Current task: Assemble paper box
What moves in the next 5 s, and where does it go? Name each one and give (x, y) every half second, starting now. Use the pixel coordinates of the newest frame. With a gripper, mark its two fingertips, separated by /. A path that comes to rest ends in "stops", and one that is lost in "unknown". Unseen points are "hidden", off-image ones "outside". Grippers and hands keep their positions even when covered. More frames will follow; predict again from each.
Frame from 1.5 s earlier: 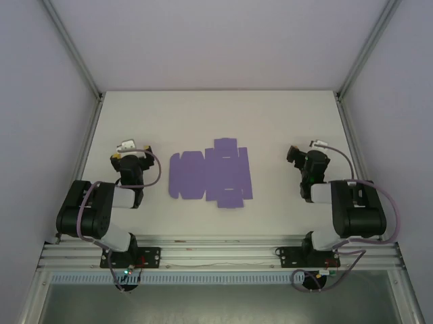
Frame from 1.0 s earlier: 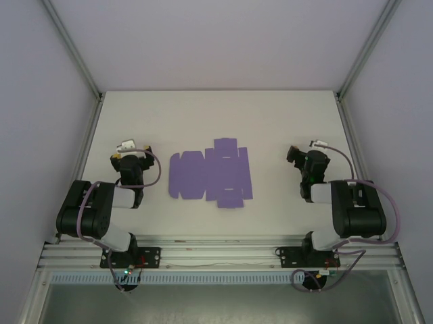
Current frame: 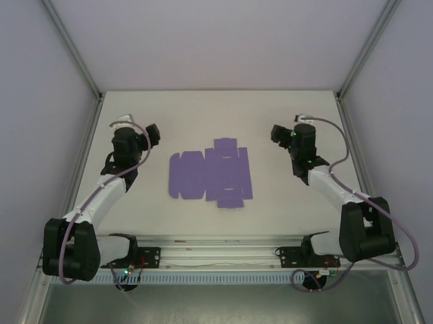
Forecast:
purple paper box: (212, 174) (212, 173) (212, 172) (212, 169) (213, 168) (215, 166) (214, 131) (217, 119) (216, 123) (212, 150) (216, 176)
robot's left gripper: (128, 132)/(152, 126) (156, 167)/(177, 161) (165, 175)/(185, 169) (175, 170)/(191, 164) (180, 160)/(193, 156) (189, 157)/(190, 157) (186, 127)/(187, 127) (185, 122)/(186, 122) (183, 122)/(184, 122) (156, 156)/(176, 149) (154, 163)/(174, 155)
robot's right gripper: (274, 129)/(293, 129) (235, 157)/(240, 156) (236, 163)/(239, 163) (236, 161)/(239, 161) (236, 161)/(239, 161) (235, 161)/(241, 161) (253, 128)/(267, 128) (254, 130)/(258, 128) (258, 132)/(258, 132) (247, 154)/(248, 154) (238, 162)/(238, 161)

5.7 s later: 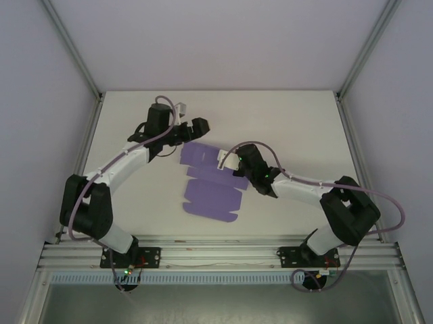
purple paper box: (216, 180) (215, 179) (215, 178) (216, 178) (216, 178) (216, 178) (214, 178) (214, 177) (212, 176) (211, 174) (210, 173)
robot's left gripper: (193, 132)/(209, 127) (203, 140)/(217, 136) (209, 143)/(219, 140) (213, 144)/(216, 143) (190, 148)/(209, 143) (156, 170)/(176, 164) (163, 169)/(181, 166) (162, 166)/(181, 163) (174, 162)/(187, 161) (165, 167)/(179, 163) (172, 160)/(185, 159)

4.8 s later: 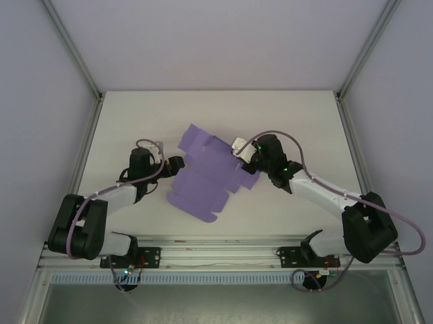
purple paper box: (210, 173) (210, 173) (210, 173) (209, 173) (209, 172) (209, 173) (211, 174) (213, 175) (216, 177) (219, 178) (220, 178)
robot's left gripper: (171, 161)/(184, 160) (173, 159)/(185, 159) (187, 164)/(198, 166) (160, 154)/(177, 154) (167, 157)/(181, 156) (184, 160)/(193, 161) (193, 160)/(194, 160) (195, 161)/(195, 161) (198, 167)/(198, 167) (182, 164)/(192, 160) (165, 136)/(186, 139)
robot's right gripper: (235, 153)/(235, 153) (236, 152)/(236, 152) (233, 153)/(233, 153) (233, 153)/(233, 153) (232, 153)/(232, 152) (231, 154)/(231, 153) (231, 154)/(231, 154) (226, 159)/(226, 159) (223, 162)/(223, 162) (228, 158)/(228, 158) (227, 156)/(227, 155)

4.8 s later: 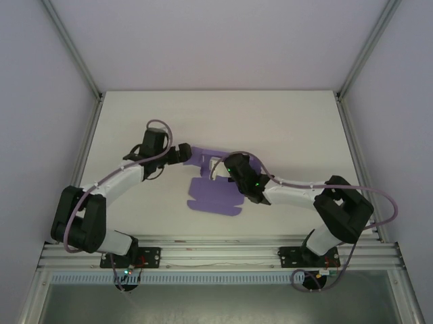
purple paper box: (220, 179) (220, 176) (220, 173) stops
robot's left gripper: (167, 153)/(188, 150) (177, 139)/(192, 148) (191, 148)/(192, 148) (197, 156)/(197, 157) (203, 158)/(203, 159) (184, 154)/(201, 160) (155, 144)/(176, 143) (188, 159)/(199, 162) (197, 159)/(207, 163) (198, 155)/(209, 159) (207, 147)/(207, 148)
robot's right gripper: (227, 157)/(227, 157) (226, 153)/(226, 153) (227, 152)/(227, 152) (225, 146)/(225, 145) (228, 149)/(228, 149) (227, 150)/(227, 150) stops

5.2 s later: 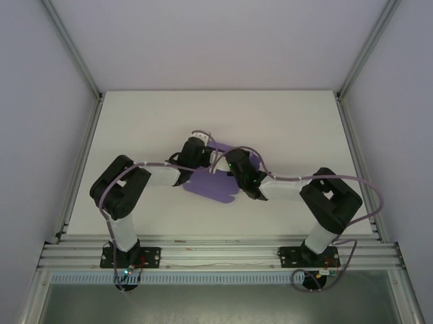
purple paper box: (221, 171) (221, 171) (220, 171) (219, 171) (217, 172) (217, 173) (216, 172) (215, 169) stops
robot's left gripper: (206, 147)/(207, 147) (204, 147)/(207, 148) (204, 150)/(204, 151) (200, 151)/(201, 151) (189, 149)/(204, 151) (193, 153)/(204, 155) (201, 155)/(202, 156) (197, 150)/(198, 151) (195, 146)/(196, 146) (191, 149)/(192, 149) (190, 150)/(191, 150)
robot's right gripper: (227, 152)/(227, 152) (226, 152)/(226, 152) (225, 152)/(225, 152) (223, 152)/(223, 152) (225, 155)/(225, 155) (225, 156)/(225, 156) (223, 155)/(223, 155) (234, 156)/(250, 135) (247, 132)/(270, 118) (237, 149)/(255, 132) (239, 143)/(259, 129)

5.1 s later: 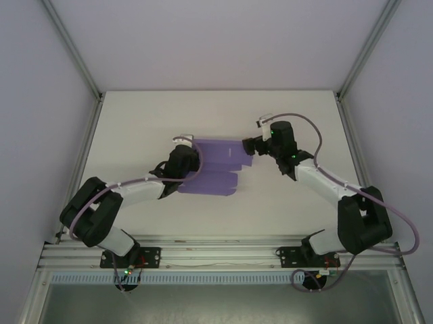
robot's right gripper: (244, 142)/(264, 129) (243, 148)/(263, 136) (250, 150)/(259, 135) (236, 148)/(238, 133) (228, 139)/(228, 138) (223, 144)/(224, 141) (223, 156)/(232, 146) (244, 135)/(268, 123) (230, 144)/(249, 129) (233, 145)/(256, 135) (248, 159)/(272, 152)

